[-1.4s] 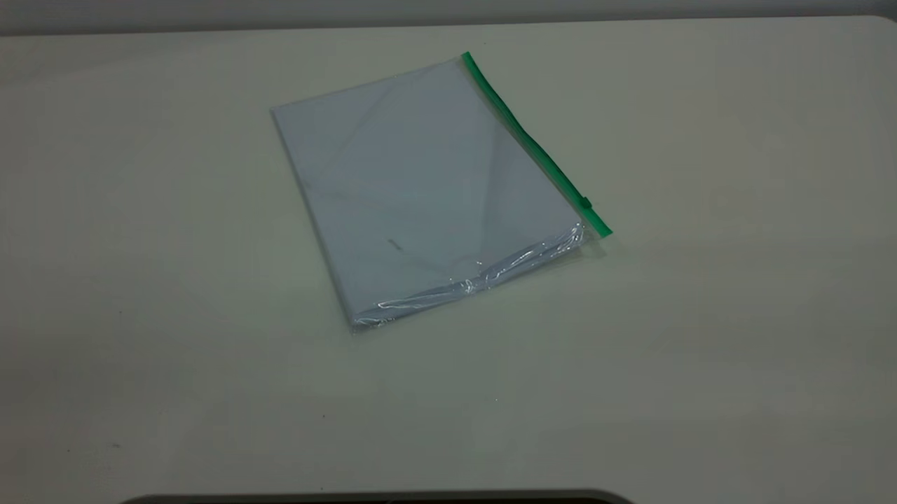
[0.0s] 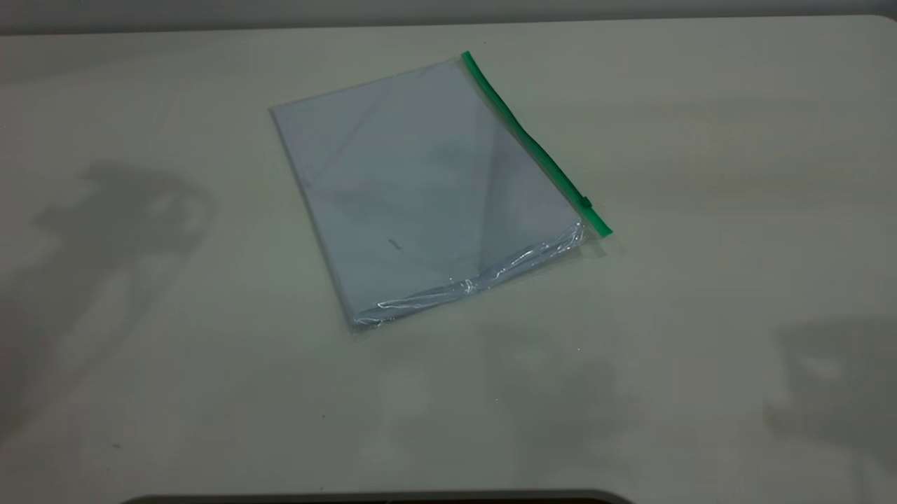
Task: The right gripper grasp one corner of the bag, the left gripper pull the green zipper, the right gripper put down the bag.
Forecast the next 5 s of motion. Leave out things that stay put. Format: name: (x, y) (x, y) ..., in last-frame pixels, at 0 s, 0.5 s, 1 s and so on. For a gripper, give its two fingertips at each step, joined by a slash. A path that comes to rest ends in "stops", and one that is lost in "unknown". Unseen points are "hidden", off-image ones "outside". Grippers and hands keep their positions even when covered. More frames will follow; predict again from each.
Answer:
clear plastic bag with green zipper: (425, 189) (425, 189) (425, 189) (425, 189) (425, 189) (425, 189) (425, 188) (424, 188) (423, 190) (447, 212) (420, 209)
robot's right gripper: outside (755, 143)/(816, 153) (642, 176)/(686, 191) (605, 232)/(642, 244) (579, 220)/(611, 234) (555, 224)/(587, 236) (555, 219)/(571, 225) (555, 218)/(568, 223) (558, 218)/(559, 219) (607, 206)/(609, 206) (566, 154)/(567, 153)

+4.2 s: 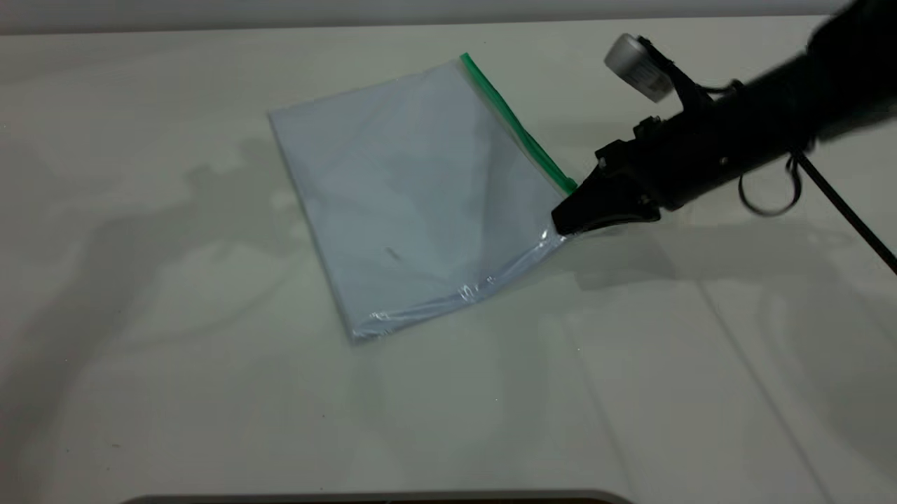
clear plastic bag with green zipper: (423, 193) (458, 220) (400, 202) (377, 180) (374, 174) (376, 178) (378, 183) (374, 191) (373, 193) (376, 187) (381, 180)
robot's left gripper: outside outside outside/(272, 9) outside outside (352, 10)/(364, 37) (446, 24)/(448, 60) (472, 32)/(471, 69) (472, 46)/(471, 65) (471, 63)/(470, 68) (447, 55)/(447, 58)
robot's right gripper: (560, 223)/(561, 223) (621, 178)/(622, 178) (530, 132)/(532, 132) (493, 66)/(495, 66) (490, 60)/(492, 60) (489, 64)/(490, 64) (483, 73)/(484, 73) (472, 88)/(473, 87) (472, 88)/(473, 88) (477, 87)/(477, 86) (490, 69)/(491, 68)

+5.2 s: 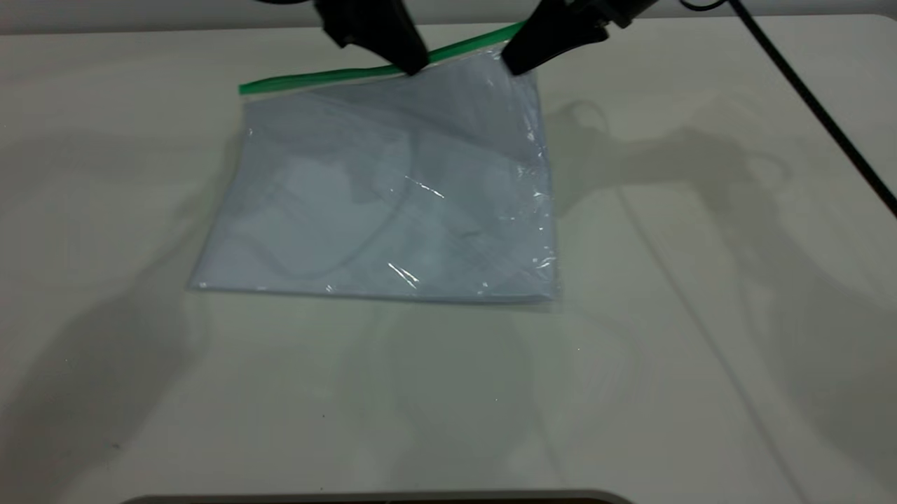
clear plastic bag with green zipper: (390, 175) (405, 205) (406, 209) (406, 208) (404, 204) (404, 222) (404, 239) stops
robot's left gripper: (417, 59)/(417, 62) (371, 96)/(370, 99) (313, 117)/(313, 120) (271, 123)/(271, 125) (242, 121)/(241, 124) (233, 119)/(233, 124) (220, 78)/(235, 108) outside outside outside outside
robot's right gripper: (515, 60)/(516, 59) (541, 67)/(542, 66) (542, 68)/(543, 68) (543, 68)/(544, 68) (543, 68)/(544, 68) (544, 69)/(548, 68) (557, 50)/(584, 49) outside outside outside outside

